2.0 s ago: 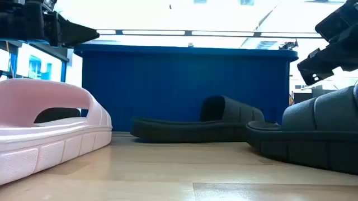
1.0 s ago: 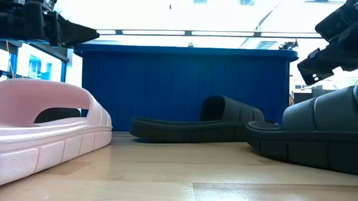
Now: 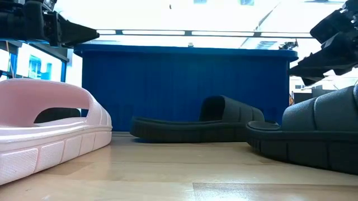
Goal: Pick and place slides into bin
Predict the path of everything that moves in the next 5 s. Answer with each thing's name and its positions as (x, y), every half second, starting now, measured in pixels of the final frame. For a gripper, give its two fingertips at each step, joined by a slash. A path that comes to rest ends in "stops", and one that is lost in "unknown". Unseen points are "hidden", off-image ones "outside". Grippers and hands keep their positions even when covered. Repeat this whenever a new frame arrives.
robot's left gripper: (100, 35)/(98, 34) (100, 35)/(98, 34) (100, 35)/(98, 33) outside outside outside outside outside outside stops
robot's right gripper: (298, 67)/(289, 74) (297, 67)/(290, 77) (283, 11)/(277, 25) outside outside outside (222, 64)/(231, 78) (221, 85)/(230, 93) (229, 91)/(239, 97) (215, 97)/(227, 103) (208, 94)/(218, 100)

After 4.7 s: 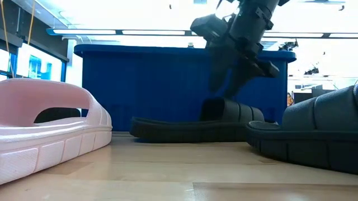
black slide sandal: (206, 123) (214, 123) (222, 123) stops
robot's left gripper: outside outside outside outside (54, 8)/outside (23, 56)/(5, 57) (29, 105)/(17, 112) (42, 104)/(36, 111) (21, 77)/(20, 77) outside (137, 35)/(137, 35)
robot's right gripper: (210, 94)/(221, 100) (210, 104)/(220, 109) (224, 112)/(236, 115) (220, 72)/(231, 78) (193, 19)/(200, 31) (193, 19)/(199, 32) (191, 21)/(198, 33) (187, 23)/(195, 34) (183, 20)/(191, 32) (184, 18)/(192, 31) (181, 21)/(191, 32)

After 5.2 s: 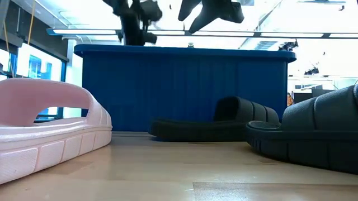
robot's left gripper: (137, 66)/(137, 66) (129, 92)/(130, 93) (133, 105)/(134, 109) (136, 80)/(137, 84) (154, 28)/(152, 30) outside outside outside outside outside outside
robot's right gripper: (181, 22)/(190, 33) (180, 24)/(189, 34) (183, 26)/(192, 36) (187, 27)/(196, 37) (239, 21)/(249, 32) outside outside outside outside outside outside

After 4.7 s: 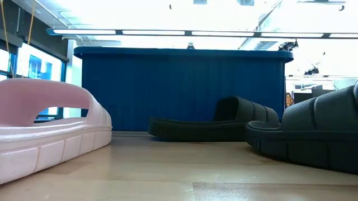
robot's right gripper: outside outside (176, 39)/(176, 39) (172, 80)/(172, 80) (173, 106)/(174, 106) (166, 106)/(173, 102) (160, 105)/(167, 101) (162, 60)/(169, 59) (179, 27)/(186, 28) outside outside

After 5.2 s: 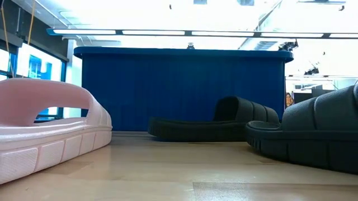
black slide sandal: (324, 133) (324, 133) (324, 133) (324, 133) (316, 131) hidden hidden hidden hidden (199, 30) hidden
robot's right gripper: outside outside outside outside (345, 109)/(311, 98) (317, 59)/(315, 58) outside outside outside (199, 55)/(199, 55) (197, 86)/(197, 86)

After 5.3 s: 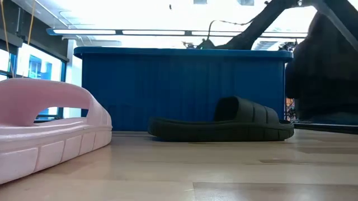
robot's left gripper: outside outside outside outside outside outside (205, 11)/(196, 16) (230, 68)/(219, 76) (251, 87)/(241, 97) (236, 104)/(226, 114) (241, 97)/(236, 107)
robot's right gripper: (192, 103)/(193, 101) (196, 106)/(201, 101) (189, 102)/(194, 97) (189, 107)/(194, 102) (178, 51)/(185, 50) outside outside outside outside outside outside

